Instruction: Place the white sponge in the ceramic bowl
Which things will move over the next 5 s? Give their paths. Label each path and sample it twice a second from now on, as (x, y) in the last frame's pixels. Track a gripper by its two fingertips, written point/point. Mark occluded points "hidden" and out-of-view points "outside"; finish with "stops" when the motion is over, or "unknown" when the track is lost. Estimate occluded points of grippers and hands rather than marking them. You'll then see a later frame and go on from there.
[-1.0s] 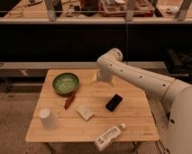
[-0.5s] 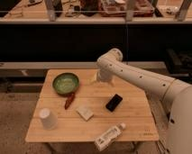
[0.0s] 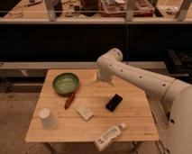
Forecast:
robot's right gripper: (110, 84)/(91, 83) (110, 84)/(91, 83) (110, 84)/(91, 83) (109, 85)/(92, 83) (103, 87)/(92, 86) (108, 89)/(97, 87) (106, 90)/(95, 89) (103, 91)/(92, 89) (101, 95)/(89, 94) (100, 99)/(88, 98) (100, 103)/(88, 102)

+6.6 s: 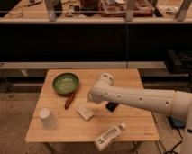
white sponge: (85, 113) (85, 113) (85, 113) (85, 113) (85, 113) (85, 113) (85, 113) (85, 113) (85, 112) (85, 110) (85, 107)
robot's right gripper: (97, 101)/(86, 99) (101, 95)/(81, 94) (97, 90)/(79, 93) (97, 102)/(81, 110) (94, 103)/(76, 112) (92, 95)/(74, 102) (96, 98)/(78, 105) (94, 102)/(77, 110) (92, 104)/(76, 113) (92, 105)/(77, 116) (89, 108)/(80, 114)

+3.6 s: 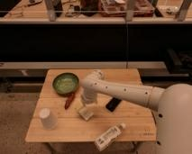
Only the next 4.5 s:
white sponge: (85, 113) (85, 111) (85, 109) (85, 107) (85, 105) (85, 103) (84, 101) (84, 99) (84, 97) (84, 96)
robot's right gripper: (94, 102)/(77, 110) (92, 104)/(77, 114) (91, 106)/(78, 115) (87, 109)/(80, 114) (87, 109)/(81, 113) (89, 109)/(83, 113) (88, 105)/(82, 109) (87, 98)/(81, 102) (85, 94)/(79, 98) (83, 89)/(77, 93)

